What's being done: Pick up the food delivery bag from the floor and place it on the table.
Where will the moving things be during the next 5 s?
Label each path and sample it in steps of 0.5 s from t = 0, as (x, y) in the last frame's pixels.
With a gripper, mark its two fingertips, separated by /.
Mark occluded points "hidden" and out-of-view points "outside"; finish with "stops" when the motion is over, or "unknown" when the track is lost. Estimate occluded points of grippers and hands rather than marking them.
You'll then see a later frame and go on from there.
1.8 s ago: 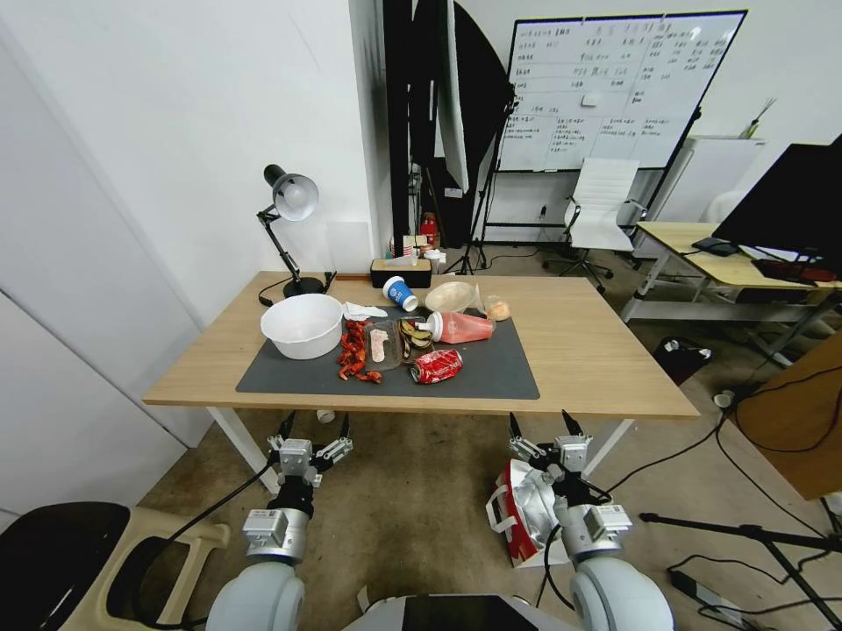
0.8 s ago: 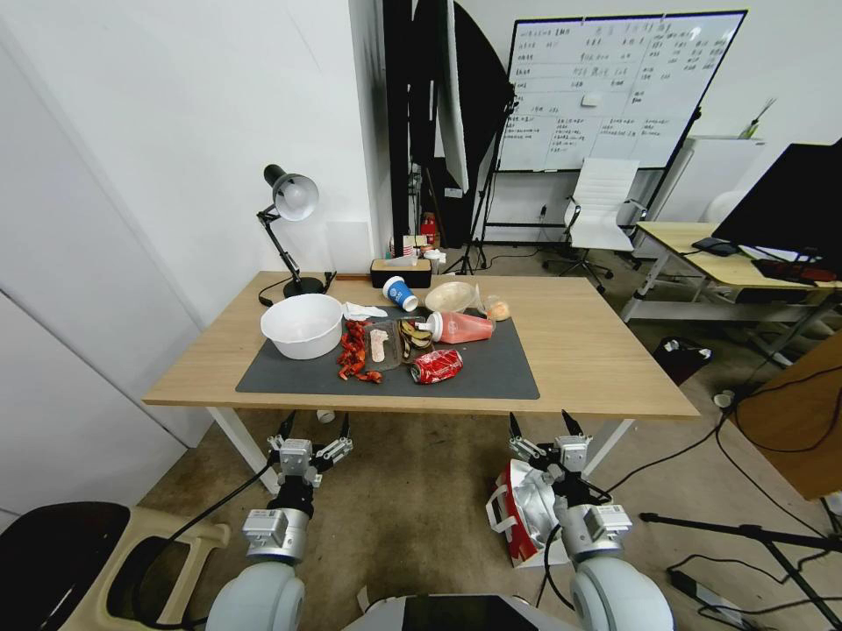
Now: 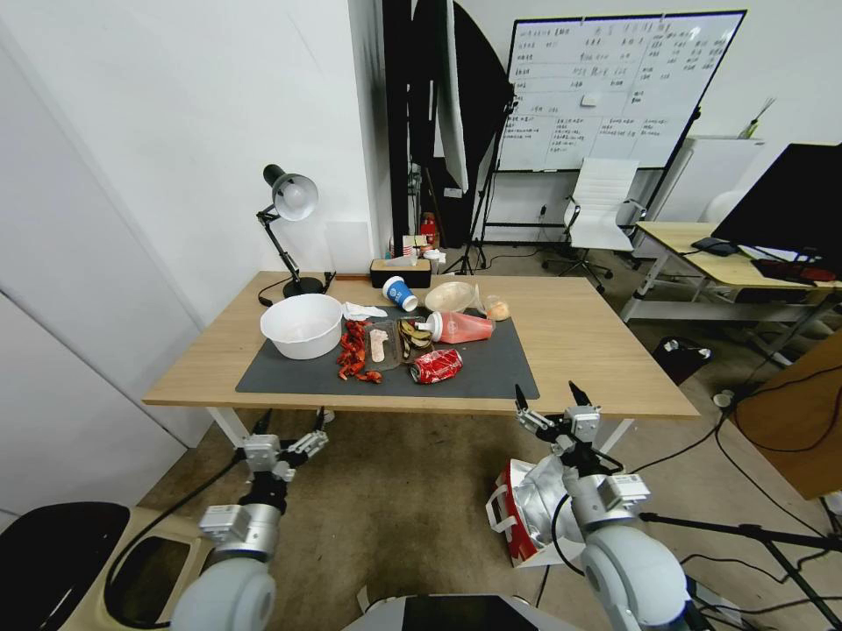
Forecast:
red and white food delivery bag: (539, 513) (539, 513) (539, 513) (539, 513) (542, 511) (544, 508) (547, 506) (549, 505) (551, 503) (554, 500) (557, 498)
left gripper: (270, 409)/(322, 406) (252, 409)/(299, 400) (239, 400)/(286, 391) (234, 399)/(282, 391) (235, 403)/(284, 395) (241, 408)/(288, 400) (245, 411)/(293, 403) stops
right gripper: (517, 384)/(570, 381) (510, 390)/(564, 386) (511, 391)/(564, 385) (511, 391)/(562, 387) (510, 392)/(563, 388) (513, 394)/(565, 392) (508, 401)/(559, 399) stops

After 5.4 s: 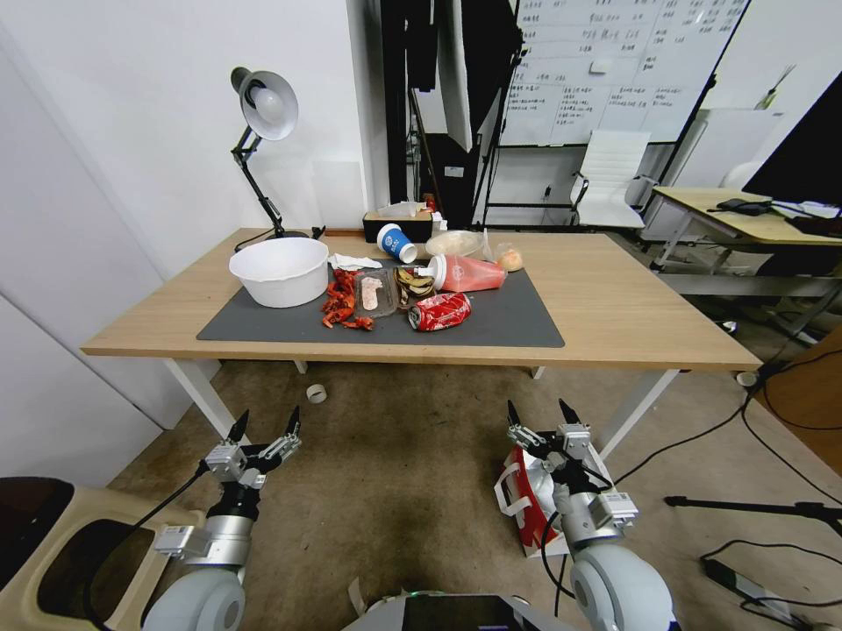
red and white food delivery bag: (559, 496) (562, 493) (565, 490) (568, 487) (571, 484) (575, 481) (578, 478) (582, 475) (585, 472) stops
left gripper: (247, 409)/(297, 405) (250, 407)/(300, 403) (252, 406)/(302, 403) (254, 406)/(304, 403) (256, 406)/(306, 403) (259, 405)/(309, 402) stops
right gripper: (509, 400)/(559, 398) (509, 400)/(560, 399) (510, 400)/(561, 399) (512, 400)/(562, 399) (514, 399)/(564, 398) (515, 398)/(566, 398) (515, 396)/(565, 396) (515, 395)/(567, 394) (517, 394)/(570, 393) (520, 393)/(573, 393) (541, 395)/(595, 395)

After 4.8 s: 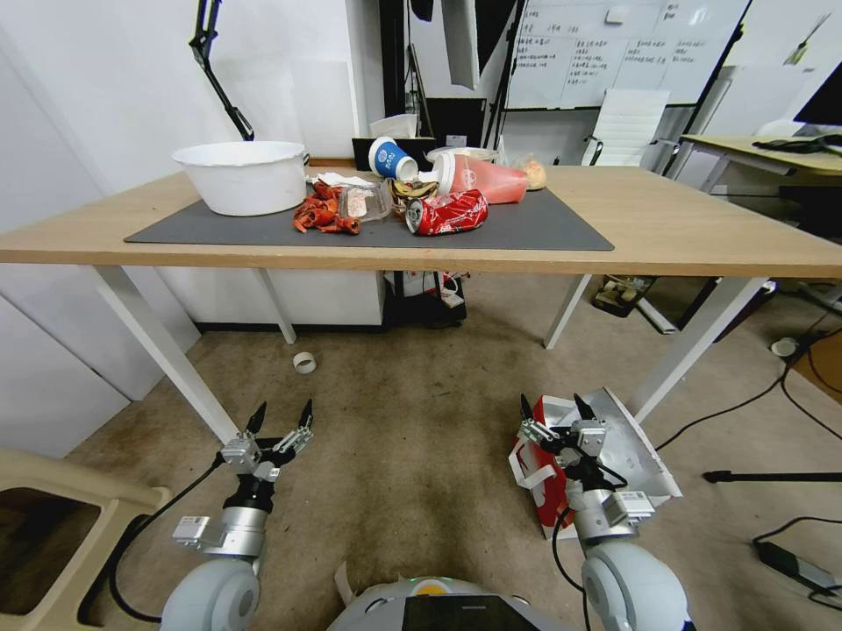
red and white food delivery bag: (591, 468) (590, 469) (590, 469) (589, 469) (589, 469) (589, 469) (590, 469) (591, 469) (585, 462) (558, 454) (532, 458)
left gripper: (266, 401)/(311, 398) (258, 399)/(302, 394) (250, 396)/(294, 389) (252, 397)/(295, 389) (252, 399)/(297, 391) (249, 401)/(293, 392) (248, 403)/(293, 393) (247, 402)/(292, 393) (246, 402)/(291, 393) (244, 397)/(290, 390) (239, 386)/(287, 382)
right gripper: (522, 393)/(575, 393) (568, 398)/(625, 398) (614, 403)/(674, 404) (634, 412)/(690, 412) (613, 415)/(657, 412) (605, 412)/(636, 407) (606, 416)/(621, 412) (611, 420)/(615, 419) (607, 414)/(611, 413) (573, 398)/(577, 396) (534, 384)/(538, 382)

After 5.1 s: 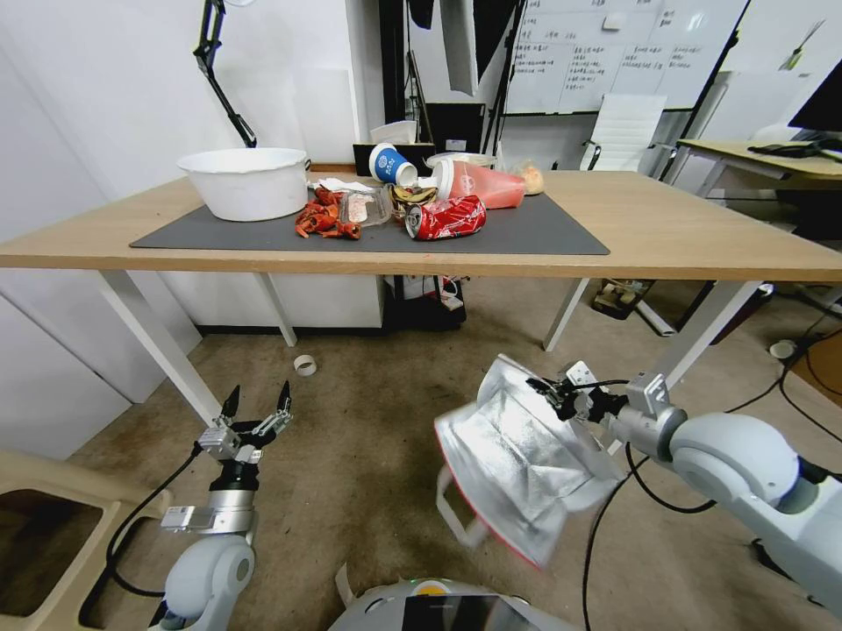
red and white food delivery bag: (526, 459) (516, 469) (525, 465) (523, 465) (516, 475) (505, 487) (498, 492) (496, 492) (493, 491) (491, 491) (487, 494)
right gripper: (526, 381)/(530, 379) (511, 377)/(515, 373) (514, 365)/(518, 361) (513, 363)/(517, 359) (499, 368)/(503, 364) (482, 376)/(486, 372) (473, 378)/(477, 374) (470, 377)/(474, 372) (467, 375)/(471, 370) (465, 376)/(469, 371) (460, 380)/(464, 374)

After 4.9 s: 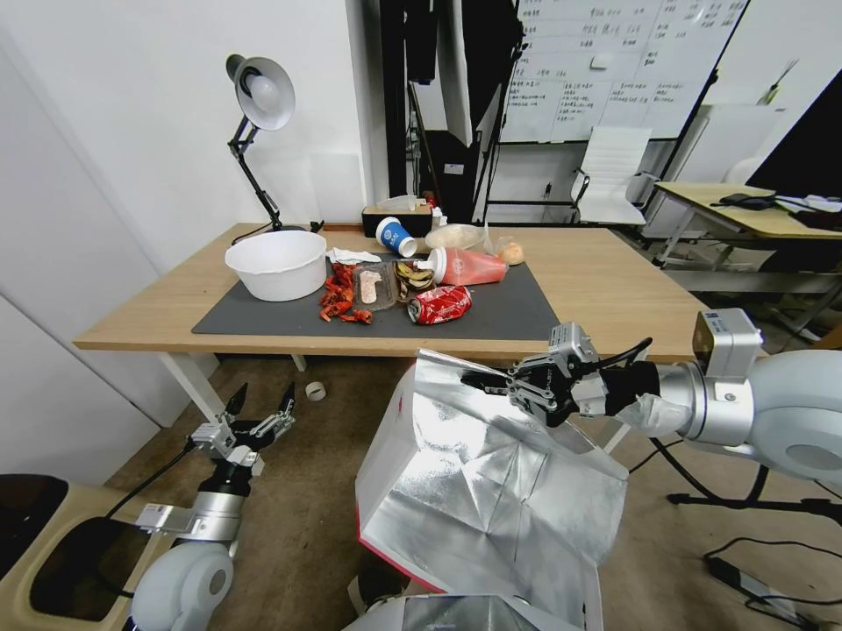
red and white food delivery bag: (487, 494) (485, 494) (484, 494) (484, 495) (484, 495) (482, 492) (482, 492) (482, 494) (481, 493) (479, 489) (496, 420)
right gripper: (460, 380)/(464, 375) (458, 379)/(462, 373) (455, 379)/(459, 373) (455, 379)/(458, 374) (455, 379)/(458, 374) (458, 375)/(462, 370) (458, 377)/(462, 372) (458, 381)/(462, 376) (458, 381)/(462, 376) (458, 376)/(462, 371) (503, 318)/(507, 314)

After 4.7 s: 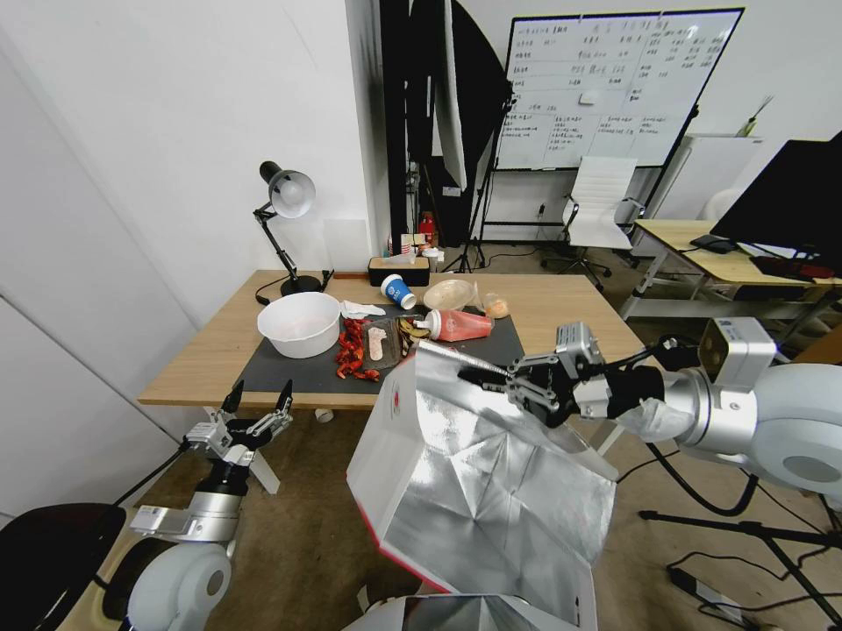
red and white food delivery bag: (479, 488) (508, 374) (557, 308) (610, 284) (617, 295) (609, 296) (601, 300) stops
left gripper: (242, 380)/(291, 379) (249, 381)/(295, 380) (256, 382)/(301, 382) (265, 384)/(310, 384) (282, 383)/(324, 384) (289, 385)/(329, 386) (292, 385)/(331, 386) (290, 385)/(330, 386) (284, 383)/(326, 384) (273, 378)/(316, 378) (264, 374)/(309, 376)
right gripper: (458, 375)/(462, 369) (534, 281)/(538, 276) (611, 232)/(615, 229) (676, 225)/(680, 222) (685, 251)/(689, 248) (669, 256)/(673, 253) (657, 251)/(666, 248) (656, 235)/(671, 236) (664, 214)/(686, 224) (652, 246)/(692, 255) (611, 322)/(667, 323)

